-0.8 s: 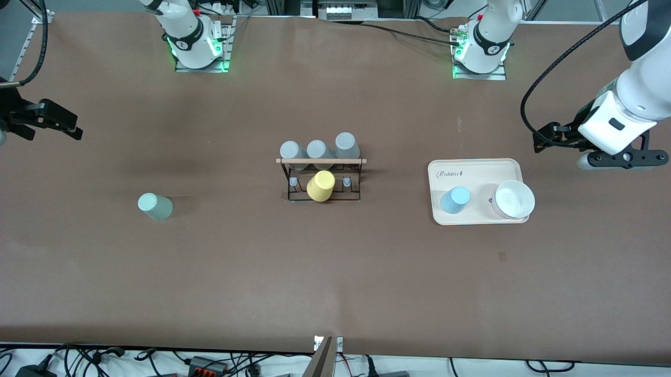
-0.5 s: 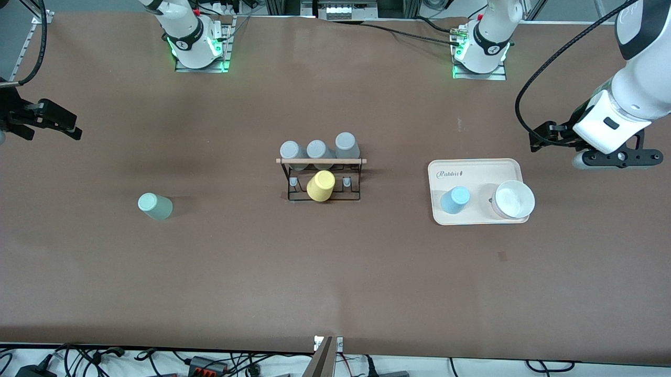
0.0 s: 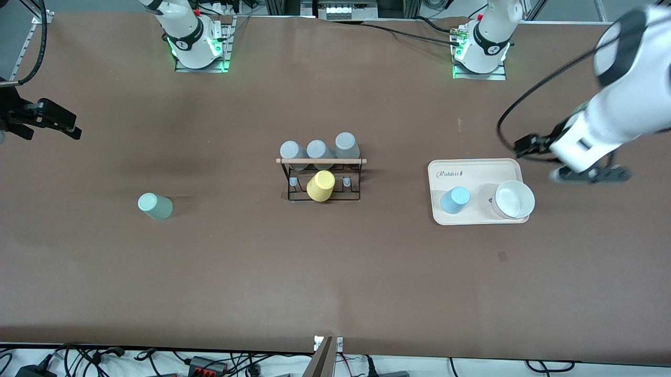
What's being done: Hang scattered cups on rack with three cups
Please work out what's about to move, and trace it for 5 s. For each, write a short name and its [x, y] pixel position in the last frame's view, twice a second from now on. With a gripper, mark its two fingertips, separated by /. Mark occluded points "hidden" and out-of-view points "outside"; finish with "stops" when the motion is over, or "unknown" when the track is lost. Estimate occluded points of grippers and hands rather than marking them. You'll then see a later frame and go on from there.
light blue cup: [455, 200] [455, 200] [455, 200] [455, 200] [455, 200] [439, 196] [405, 190] [368, 187] [352, 186] stops
robot's left gripper: [518, 155]/[556, 155] [463, 193]/[493, 195] [447, 191]/[474, 193] [444, 191]/[471, 193] [446, 195]/[465, 196] [446, 195]/[466, 196] [387, 172]/[409, 168] [348, 173]/[370, 168] [341, 175]/[363, 170] [340, 175]/[361, 171] [375, 198]/[406, 190]
robot's right gripper: [33, 136]/[78, 136] [35, 136]/[79, 136] [35, 135]/[79, 135] [35, 135]/[79, 135] [35, 135]/[79, 135] [34, 134]/[79, 134] [60, 160]/[99, 161] [110, 196]/[142, 196] [130, 200]/[159, 200] [134, 199]/[160, 198] [138, 202]/[156, 201]

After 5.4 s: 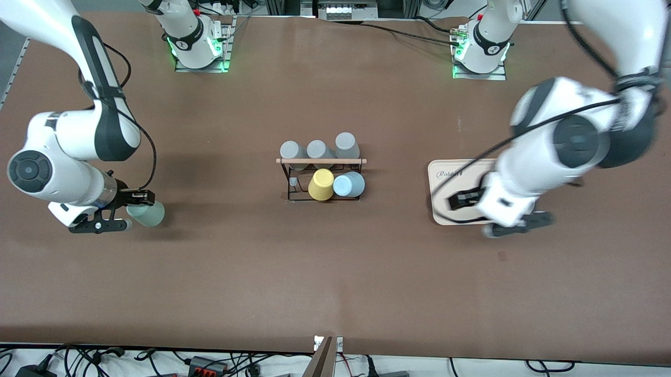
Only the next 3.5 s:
pale green cup: [147, 212] [197, 200] [245, 191] [281, 187] [293, 187] stops
robot's left gripper: [454, 206]/[489, 198] [525, 183]/[566, 178] [523, 167]/[561, 161] [525, 161]/[563, 154] [530, 156]/[569, 149] stops
robot's right gripper: [128, 203]/[149, 202] [171, 191]/[193, 191] [232, 175]/[254, 178] [272, 171]/[293, 175] [280, 174]/[301, 177] [283, 176]/[303, 180] [275, 179]/[305, 185] [203, 187]/[238, 195]

